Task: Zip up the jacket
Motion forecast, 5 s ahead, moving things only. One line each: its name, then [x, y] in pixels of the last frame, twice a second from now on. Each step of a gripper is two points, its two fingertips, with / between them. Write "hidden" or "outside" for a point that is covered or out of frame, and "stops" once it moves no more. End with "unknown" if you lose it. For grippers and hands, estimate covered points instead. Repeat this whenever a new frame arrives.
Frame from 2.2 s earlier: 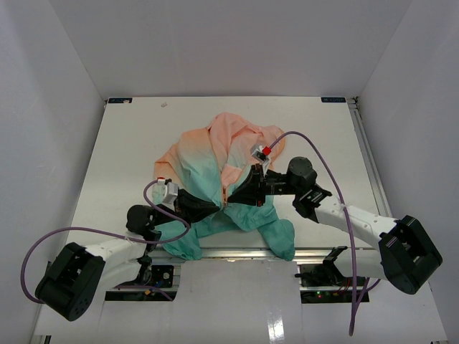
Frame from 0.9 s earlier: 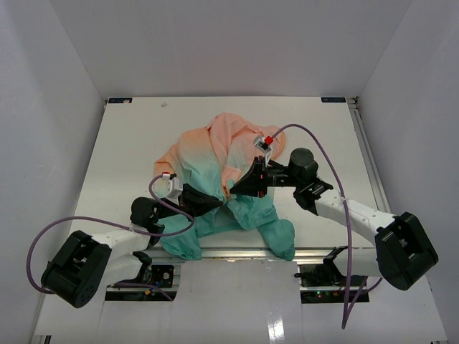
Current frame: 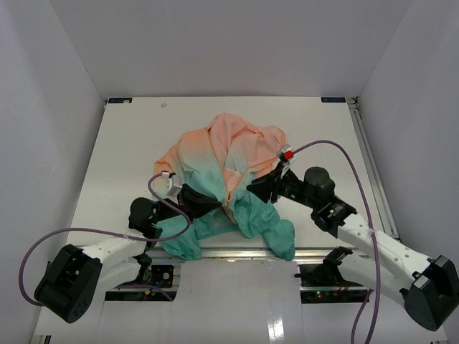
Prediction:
robot's right gripper: [246, 187]/[251, 182] [233, 207]/[238, 197] [226, 217]/[230, 206] [226, 211]/[231, 200] [222, 212]/[227, 202] [224, 203]/[225, 202] [225, 203]/[226, 200] [223, 208]/[226, 202] [224, 209]/[227, 203] [228, 203]/[228, 203] [226, 203]/[227, 202]

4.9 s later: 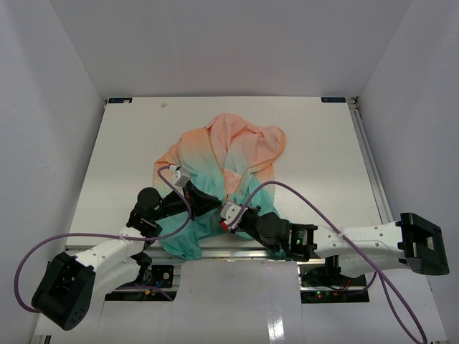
robot's left gripper: [221, 202]/[221, 202] [222, 203]/[222, 203] [224, 203]/[224, 203] [223, 198]/[225, 202] [222, 196]/[225, 201] [225, 200]/[225, 200] [224, 200]/[224, 200] [224, 200]/[224, 200] [224, 205]/[224, 205] [213, 200]/[213, 200] [195, 192]/[195, 192]
robot's right gripper: [227, 202]/[227, 202] [227, 201]/[227, 201] [229, 197]/[229, 197] [228, 197]/[228, 197] [227, 201]/[227, 201] [228, 200]/[228, 200] [229, 197]/[229, 197] [229, 195]/[229, 195] [235, 187]/[235, 187] [237, 178]/[237, 178] [233, 147]/[233, 147]

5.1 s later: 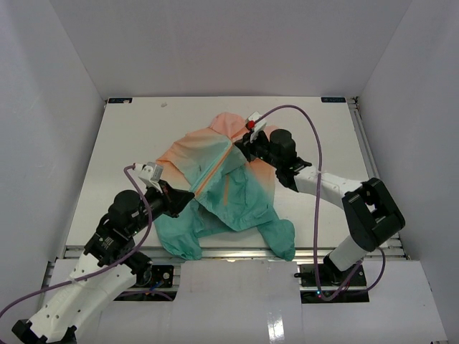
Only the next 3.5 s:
orange and teal jacket: [224, 185] [229, 188] [233, 183] [232, 176] [233, 173] [241, 177] stops
robot's left gripper: [193, 193]/[193, 193] [182, 190]/[182, 190] [168, 177]/[168, 177] [148, 175]/[148, 175] [152, 175]/[152, 175] [199, 200]/[199, 200] [187, 189]/[206, 191] [186, 160]/[205, 165]
robot's right gripper: [235, 143]/[235, 143] [264, 121]/[264, 121] [284, 108]/[284, 108] [301, 92]/[301, 92] [293, 77]/[293, 77] [272, 94]/[276, 93] [267, 109]/[284, 108] [259, 133]/[280, 129]

